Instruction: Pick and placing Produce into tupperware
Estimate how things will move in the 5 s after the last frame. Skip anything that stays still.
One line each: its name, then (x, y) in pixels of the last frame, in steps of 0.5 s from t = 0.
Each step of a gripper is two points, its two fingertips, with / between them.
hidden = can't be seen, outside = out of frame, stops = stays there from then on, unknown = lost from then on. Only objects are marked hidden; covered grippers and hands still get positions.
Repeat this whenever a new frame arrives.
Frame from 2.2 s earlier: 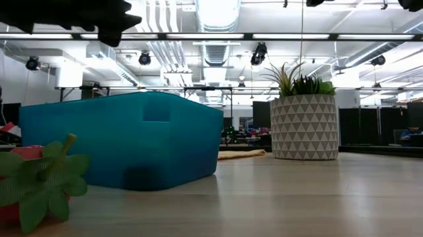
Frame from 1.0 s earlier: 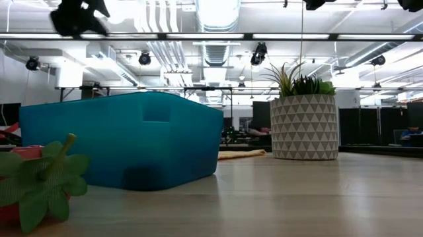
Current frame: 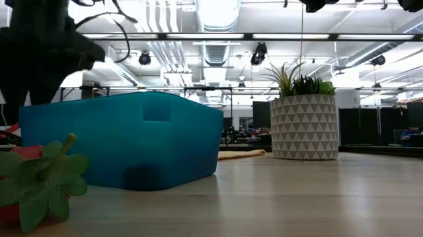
teal plastic tupperware: (122, 140) (119, 131) (117, 122) (114, 124) (111, 134) (108, 142) stops
robot's left gripper: (16, 107)/(36, 108) outside/(2, 131) outside/(9, 145) outside/(7, 152) outside/(13, 139) outside/(4, 136) outside/(29, 135) outside/(23, 142) outside/(13, 144) outside/(10, 151) outside/(10, 156)

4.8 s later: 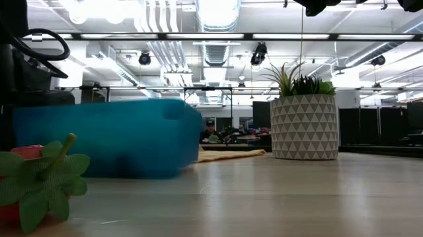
small red toy produce: hidden hidden hidden hidden hidden (75, 89) (100, 82) hidden hidden hidden hidden
robot's left gripper: outside/(10, 156) outside/(8, 155) outside outside (21, 124)/(23, 124) (87, 73)/(89, 72) (103, 78)/(104, 77) (99, 83)/(100, 82) (95, 87)/(99, 84) (106, 77)/(114, 68) outside

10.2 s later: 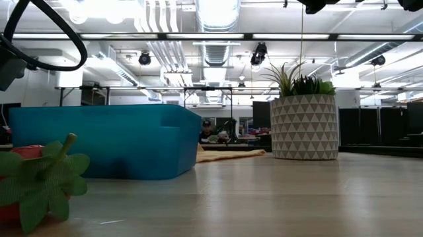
yellow toy banana: hidden hidden hidden hidden hidden hidden (119, 21) (110, 58) (101, 94) (96, 101) (96, 101)
robot's left gripper: outside outside outside outside outside (56, 35)/(55, 35) (122, 26)/(122, 26) (112, 64)/(112, 64) (104, 94)/(104, 94) (97, 101)/(97, 101) (97, 102)/(97, 102)

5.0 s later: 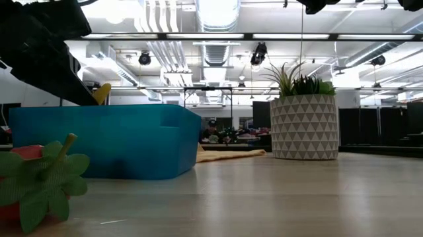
robot's left gripper: (97, 102)/(97, 102) (97, 102)/(97, 102) (99, 100)/(98, 100) (142, 10)/(140, 5) outside (147, 30)/(101, 7) (130, 69)/(47, 32) (118, 114)/(14, 94) (120, 141)/(26, 137) (111, 139)/(51, 137) (101, 139)/(67, 138)

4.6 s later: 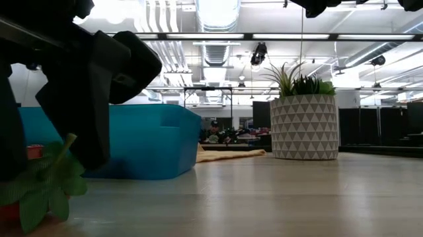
toy strawberry with green leaves: (33, 186) (33, 186) (39, 185) (68, 123) (134, 76) (178, 62) (174, 85) (170, 108) (169, 118) hidden hidden
robot's left gripper: (107, 139)/(57, 137) (100, 139)/(70, 138) (93, 139)/(91, 139) (111, 95)/(111, 95) outside (191, 66)/(191, 66) (186, 71)/(186, 71) (181, 91)/(181, 91) (181, 94)/(181, 94) stops

